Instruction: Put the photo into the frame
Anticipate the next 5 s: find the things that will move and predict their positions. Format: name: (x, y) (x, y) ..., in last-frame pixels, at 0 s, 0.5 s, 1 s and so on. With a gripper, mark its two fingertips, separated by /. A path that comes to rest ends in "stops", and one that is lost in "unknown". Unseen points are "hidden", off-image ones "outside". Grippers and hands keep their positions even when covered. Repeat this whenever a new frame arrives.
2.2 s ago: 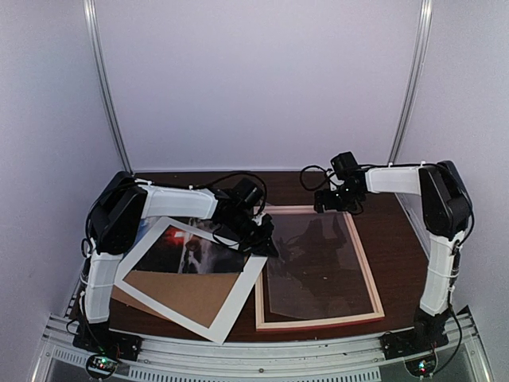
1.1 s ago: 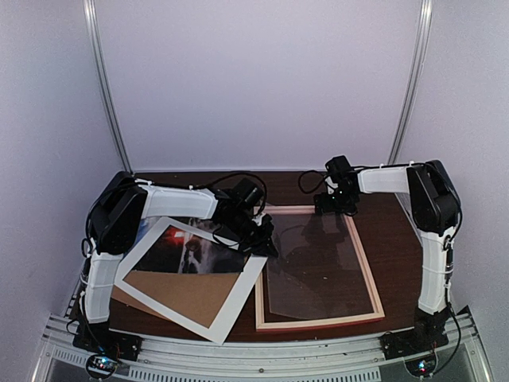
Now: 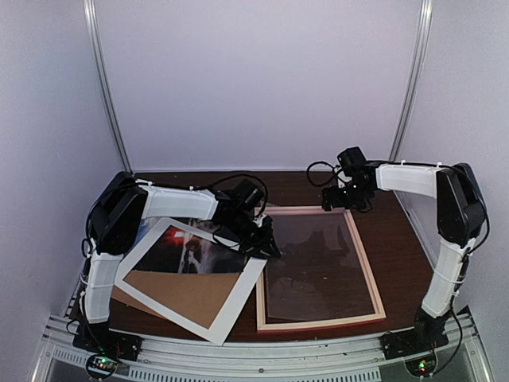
robot's left gripper: (276, 259)/(280, 257) (280, 258)/(284, 255) (285, 254)/(285, 254) (286, 254)/(286, 254) (286, 254)/(286, 254) (282, 260)/(282, 260) (280, 260)/(284, 258) (274, 262)/(286, 256) (270, 263)/(286, 256) (267, 264)/(284, 257) (263, 263)/(281, 258)
robot's right gripper: (323, 206)/(347, 205) (332, 212)/(358, 210) (336, 218)/(361, 216) (338, 221)/(363, 218) (339, 222)/(364, 219) (339, 222)/(365, 219) (339, 222)/(365, 219) (333, 223)/(358, 221) (319, 226)/(343, 225) (306, 230)/(329, 229) (303, 231)/(326, 230)

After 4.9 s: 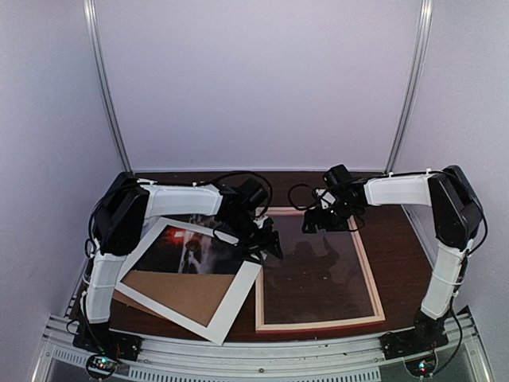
white mat border: (189, 275) (185, 275) (179, 276) stops
robot's left gripper: (264, 263)/(281, 258) (260, 262)/(277, 257) (255, 263)/(273, 259) (252, 262)/(270, 259) (263, 249)/(281, 247) (266, 253)/(283, 251) (263, 256)/(281, 256) (264, 257)/(282, 259) (265, 255)/(282, 259) (267, 227)/(284, 232) (266, 222)/(282, 227)
robot's right gripper: (303, 231)/(326, 230) (304, 235)/(327, 234) (305, 238)/(328, 236) (306, 239)/(329, 237) (306, 238)/(329, 236) (308, 226)/(332, 225) (312, 233)/(336, 232) (315, 233)/(339, 232) (320, 227)/(344, 227) (323, 226)/(347, 226) (325, 227)/(350, 226)

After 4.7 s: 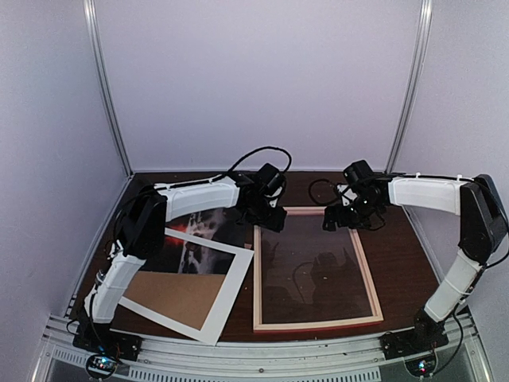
robot's left gripper: (266, 223)/(282, 228) (264, 223)/(281, 227) (262, 219)/(280, 222) (255, 189)/(273, 192) (226, 197)/(246, 202) (196, 209)/(220, 216) (153, 231)/(179, 233) (122, 237)/(146, 232) (116, 245)/(138, 238) (117, 250)/(138, 243) (119, 253)/(140, 247)
robot's right gripper: (324, 227)/(349, 226) (325, 228)/(350, 227) (325, 229)/(350, 228) (335, 226)/(360, 225) (350, 235)/(367, 234) (354, 241)/(365, 242) (355, 237)/(371, 240) (292, 234)/(313, 233) (227, 281)/(249, 275) (230, 290)/(255, 281) (228, 288)/(254, 280)

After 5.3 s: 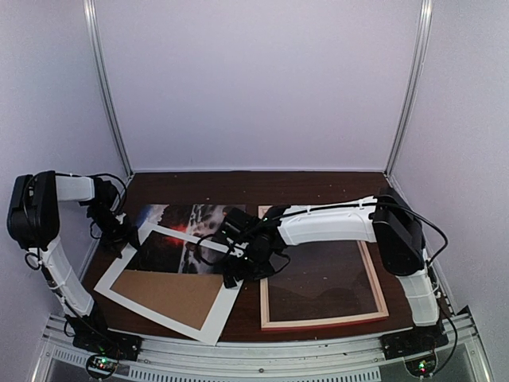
white mat border: (177, 276) (177, 275) (177, 274) (174, 273) (167, 272) (161, 274) (158, 274) stops
robot's left gripper: (122, 257)/(141, 250) (125, 260)/(142, 253) (126, 260)/(143, 253) (128, 260)/(144, 252) (128, 260)/(145, 252) (131, 260)/(149, 253) (142, 261)/(159, 254) (172, 261)/(189, 255) (192, 264)/(208, 257) (201, 263)/(216, 255) (202, 266)/(218, 258)
robot's right gripper: (227, 285)/(254, 277) (225, 271)/(250, 271) (228, 264)/(247, 267) (229, 257)/(243, 262) (225, 252)/(237, 257) (220, 252)/(230, 257) (214, 249)/(222, 254) (212, 249)/(220, 253) (213, 250)/(220, 254) (213, 250)/(221, 255) (219, 251)/(227, 256)

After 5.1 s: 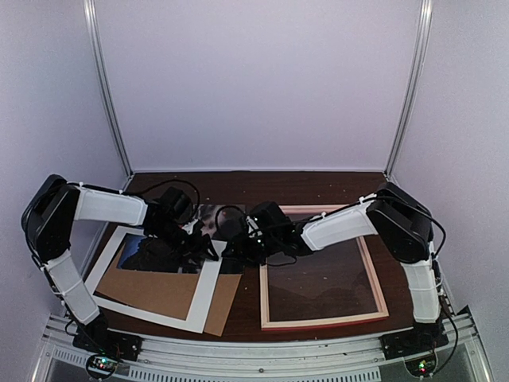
white mat border: (156, 275) (156, 275) (156, 275) (157, 276) (158, 277) (160, 280) (162, 281) stops
robot's left gripper: (201, 266)/(217, 259) (186, 273)/(203, 267) (188, 288)/(204, 281) (195, 289)/(209, 282) (200, 289)/(213, 282) (203, 289)/(215, 282) stops
robot's right gripper: (223, 254)/(232, 259) (224, 265)/(235, 269) (221, 277)/(233, 281) (210, 273)/(222, 279) (210, 270)/(221, 278) (211, 269)/(220, 277) (214, 270)/(223, 277) (214, 269)/(222, 276) (212, 272)/(220, 278) (213, 274)/(219, 278) (218, 275)/(218, 275)

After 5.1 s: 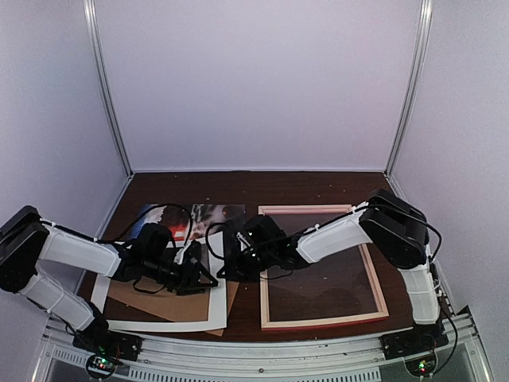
white mat border: (165, 281) (195, 257) (236, 259) (261, 254) (271, 253) (273, 249) (275, 246) (278, 240) (279, 236) (286, 242) (296, 246)
robot's left gripper: (205, 289)/(217, 284) (185, 242)/(202, 244) (185, 209)/(201, 221) (210, 194)/(216, 209) (226, 198)/(227, 212) (236, 195)/(234, 204) (235, 204)/(234, 206) (236, 204)/(236, 204) (250, 195)/(250, 195) (260, 200)/(260, 200) (263, 222)/(263, 222)
robot's right gripper: (219, 275)/(219, 275) (244, 239)/(244, 239) (280, 225)/(280, 225) (314, 217)/(314, 217) (323, 216)/(323, 216) (327, 210)/(327, 210) (331, 204)/(331, 204) (333, 201)/(335, 199) (355, 179)/(370, 180) (367, 186)/(386, 187) (365, 192)/(384, 193)

